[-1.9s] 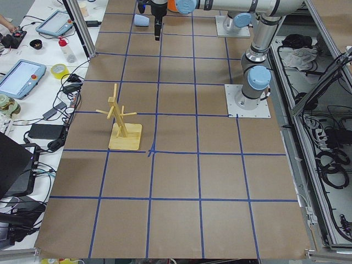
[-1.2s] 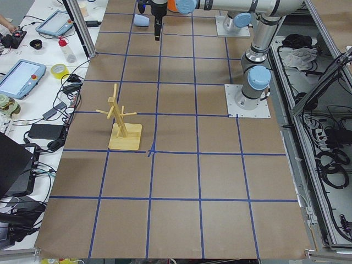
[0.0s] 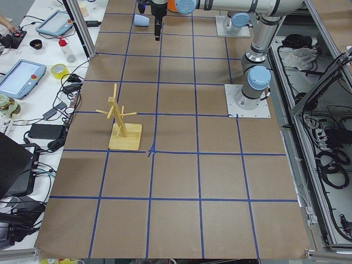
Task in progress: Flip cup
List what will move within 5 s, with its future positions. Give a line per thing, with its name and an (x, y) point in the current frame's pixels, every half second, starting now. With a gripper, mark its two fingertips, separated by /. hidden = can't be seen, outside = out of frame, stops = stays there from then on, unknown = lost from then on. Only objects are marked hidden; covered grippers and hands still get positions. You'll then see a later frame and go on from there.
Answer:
light blue cup: (142, 20) (142, 20) (142, 20) (142, 20) (142, 20) (142, 20) (142, 20) (141, 19) (141, 24) (142, 33) (143, 41)
robot's right gripper: outside outside outside (145, 8)/(147, 1) (142, 20)/(144, 13) (142, 25)/(144, 19) (142, 27)/(143, 20) (142, 28)/(144, 22) (139, 23)/(140, 17) (142, 34)/(138, 28) (147, 44)/(138, 42)

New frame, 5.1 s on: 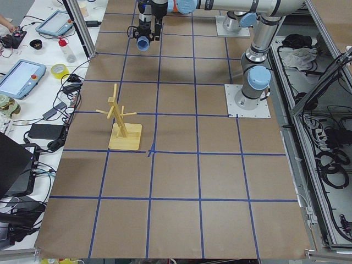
light blue cup: (143, 43) (145, 49) (147, 56) (150, 62) stops
robot's left gripper: (158, 41)/(159, 30) (158, 41)/(159, 30) (158, 41)/(159, 30) (158, 41)/(159, 30) (158, 41)/(159, 30) (158, 41)/(159, 30) (157, 42)/(158, 31) (154, 54)/(154, 39) (147, 65)/(147, 50) (147, 68)/(146, 54) (148, 70)/(147, 56)
robot's right gripper: (149, 46)/(139, 45) (155, 57)/(145, 56) (156, 63)/(146, 62) (155, 66)/(145, 65) (155, 63)/(143, 61) (157, 48)/(147, 43) (158, 27)/(155, 19) (167, 13)/(166, 5) (168, 8)/(168, 1) (163, 0)/outside outside

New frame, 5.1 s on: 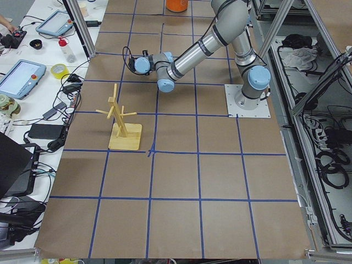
light blue cup: (147, 63) (147, 63) (147, 62) (145, 61) (141, 63) (138, 69) (135, 78) (132, 88) stops
robot's left gripper: (148, 69)/(147, 55) (149, 64)/(147, 52) (147, 60)/(147, 54) (146, 54)/(146, 53) (140, 52)/(140, 51) (137, 69)/(137, 69) (134, 82)/(134, 81) (133, 85)/(134, 84) (134, 81)/(136, 73) (145, 57)/(148, 47) (159, 41)/(161, 31)

